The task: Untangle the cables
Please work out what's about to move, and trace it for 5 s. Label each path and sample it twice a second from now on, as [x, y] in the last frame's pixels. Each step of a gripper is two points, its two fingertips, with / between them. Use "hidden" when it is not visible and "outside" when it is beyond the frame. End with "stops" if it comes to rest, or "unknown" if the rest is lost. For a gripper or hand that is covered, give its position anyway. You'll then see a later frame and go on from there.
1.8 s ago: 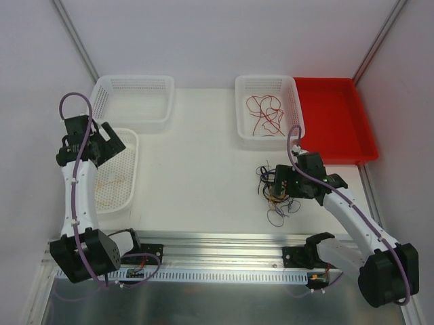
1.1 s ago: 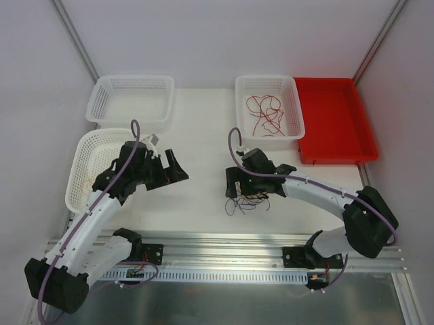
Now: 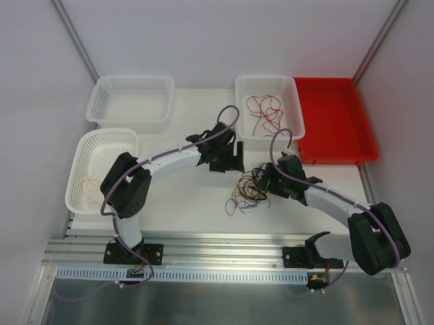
thin yellow cable: [249, 188] [243, 185] [237, 173] [187, 144] [135, 124] [108, 134] [104, 163] [102, 175] [100, 177] stops
thin purple cable: [248, 194] [244, 191] [247, 184] stops
thin purple cable: [239, 202] [235, 199] [233, 194] [226, 189] stops
robot's left gripper: [226, 171]/[244, 171] [235, 174]/[236, 174] [215, 152]/[216, 152] [152, 120]/[153, 120] [82, 102]/[84, 102] [87, 116]/[88, 116] [90, 134]/[90, 134] [87, 155]/[103, 146] [131, 160]/[153, 152] [199, 176]/[219, 174] [219, 181]/[237, 177]
robot's right gripper: [257, 185]/[271, 190] [254, 184]/[265, 188] [258, 184]/[265, 187] [261, 183]/[267, 186] [262, 185]/[269, 188] [264, 190]/[279, 196] [267, 189]/[287, 193] [266, 190]/[286, 194] [263, 189]/[282, 192] [263, 186]/[282, 189] [263, 184]/[277, 187]

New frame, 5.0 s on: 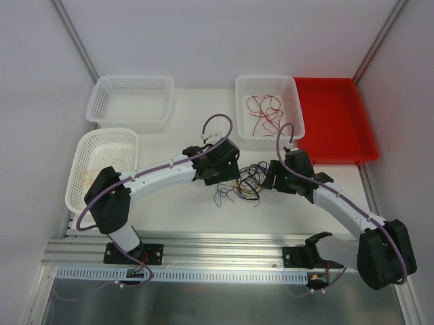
thick black cable: [254, 180] [250, 179] [239, 176] [239, 176] [239, 176] [230, 171] [235, 178] [246, 184] [262, 180] [266, 183] [267, 183]
thin yellow cable: [247, 184] [244, 183] [231, 178] [231, 178] [230, 177] [222, 172] [225, 171] [206, 156] [161, 136] [107, 148] [121, 152]
thin purple cable: [245, 183] [243, 183] [232, 176] [231, 175] [231, 175] [225, 171] [229, 179] [232, 183] [242, 177] [253, 181] [254, 181]
thin purple cable: [227, 189] [226, 189] [220, 178] [214, 174] [214, 174] [210, 175] [214, 187] [209, 186] [206, 166] [219, 192] [220, 194]
thin black cable: [256, 179] [252, 178] [240, 176] [240, 176] [240, 176] [230, 171] [233, 178] [242, 184] [258, 180] [267, 184] [267, 184]
robot's left gripper: [219, 181]/[237, 177] [221, 184]/[238, 178] [216, 185]/[232, 180] [218, 172]/[231, 167] [223, 170]/[224, 169] [221, 156]/[222, 156] [228, 158]/[229, 158] [203, 132]/[204, 132] [129, 107]/[130, 106] [101, 110]/[102, 110] [97, 114]/[98, 114]
robot's right gripper: [263, 184]/[277, 187] [257, 183]/[263, 185] [243, 188]/[248, 189] [243, 188]/[247, 189] [244, 188]/[248, 189] [248, 170]/[258, 172] [230, 167]/[245, 169] [242, 178]/[253, 181] [267, 180]/[278, 185] [278, 183]/[290, 188] [276, 177]/[294, 182]

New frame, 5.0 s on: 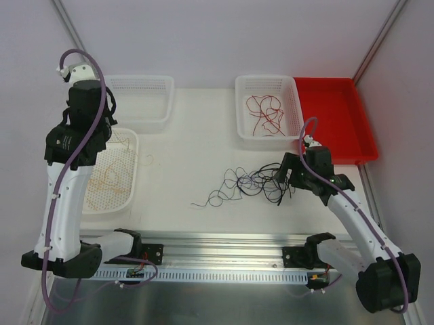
thin yellow cable: [122, 152] [118, 165] [114, 174] [122, 185] [129, 196] [131, 198] [131, 198] [131, 198] [126, 189] [115, 179] [106, 173]
robot's left gripper: [96, 114]/[98, 114] [85, 132]/[86, 132] [84, 156]/[108, 143] [97, 156]/[122, 143] [105, 162]/[129, 149] [140, 190]/[161, 179] [147, 208]/[165, 201] [155, 214]/[162, 212] [158, 194]/[159, 194] [113, 161]/[114, 160] [107, 159]/[107, 159]
robot's right gripper: [275, 176]/[295, 181] [273, 179]/[292, 182] [269, 182]/[288, 184] [256, 183]/[276, 181] [255, 185]/[274, 183] [251, 187]/[269, 184] [250, 191]/[268, 188] stops

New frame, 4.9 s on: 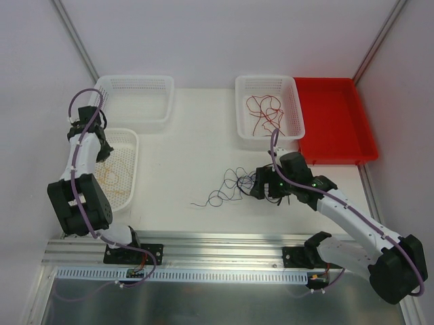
thick black cable: [267, 183] [267, 183] [267, 183] [267, 183] [267, 183] [267, 183] [256, 181] [226, 184] [212, 187] stops
thin purple cable: [254, 181] [254, 181] [254, 181] [254, 181] [254, 181] [254, 181] [242, 170] [232, 159] [234, 155] [254, 129] [310, 123]
thin purple cable: [220, 194] [220, 194] [220, 194] [220, 194] [220, 194] [220, 194] [223, 178] [196, 186] [176, 200] [174, 204] [174, 203]
thin black cable: [267, 184] [267, 184] [267, 184] [267, 184] [267, 184] [267, 184] [254, 183] [227, 185] [214, 186] stops
robot's left gripper: [102, 160]/[103, 160] [118, 162]/[122, 159] [107, 160]/[125, 149] [97, 154]/[118, 141] [129, 146]/[153, 138] [172, 189]/[193, 186] [172, 193]/[193, 190] [172, 193]/[193, 189] [176, 186]/[197, 185] [181, 186]/[201, 184] [180, 179]/[202, 177]
robot's right gripper: [251, 193]/[268, 190] [251, 192]/[269, 190] [254, 187]/[272, 185] [253, 182]/[272, 180] [252, 183]/[270, 180] [244, 182]/[251, 179] [235, 163]/[235, 163] [241, 122]/[241, 122] [237, 149]/[237, 149] [276, 96]/[276, 96] [343, 65]/[343, 65]

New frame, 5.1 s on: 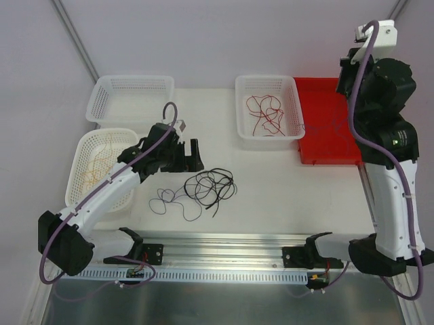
thin purple cable: [327, 127] [337, 122] [328, 122] [322, 123] stops
thin purple cable: [174, 203] [174, 203] [174, 203] [174, 203] [174, 203] [174, 203] [174, 203] [175, 205] [177, 201] [171, 141] [182, 146]
robot's left gripper: [181, 167]/[203, 167] [163, 160]/[188, 161] [157, 163]/[181, 163] [155, 163]/[179, 163] [155, 164]/[179, 164] [158, 185]/[180, 181] [169, 200]/[186, 198] [175, 197]/[187, 197] [184, 193]/[185, 193] [171, 131]/[171, 131] [189, 141]/[190, 141]
robot's right gripper: [352, 62]/[352, 62] [363, 56]/[363, 56] [342, 94]/[342, 94] [325, 107]/[346, 113] [261, 129]/[281, 126] [226, 180]/[242, 172] [224, 190]/[239, 183] [226, 192]/[241, 184] [226, 192]/[241, 184] [230, 186]/[246, 178] [225, 179]/[238, 169]

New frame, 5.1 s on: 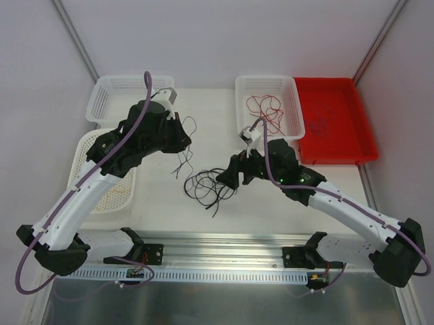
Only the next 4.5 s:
thick black cable: [212, 187] [212, 187] [212, 187] [212, 187] [229, 184] [243, 185] [245, 189] stops
thin purple cable: [186, 149] [188, 150] [188, 150] [169, 134] [153, 153] [155, 161] [177, 160] [202, 173] [210, 183] [233, 170]
thin black cable: [209, 183] [209, 183] [209, 182] [223, 167] [261, 149] [268, 154] [253, 172] [253, 180] stops
robot's left gripper: [190, 140]/[191, 140] [191, 140]/[192, 140] [184, 139]/[184, 139] [147, 128]/[148, 128] [145, 138]/[146, 138] [156, 145]/[157, 145] [180, 147]/[180, 147] [204, 161]/[204, 161] [216, 169]/[216, 169] [216, 166]/[220, 169]
robot's right gripper: [216, 178]/[228, 168] [193, 175]/[203, 168] [194, 173]/[194, 173] [235, 163]/[235, 163] [281, 131]/[281, 131] [290, 132]/[290, 132] [254, 172]/[268, 168] [229, 156]/[245, 154] [217, 150]/[231, 155] [231, 153]/[231, 153]

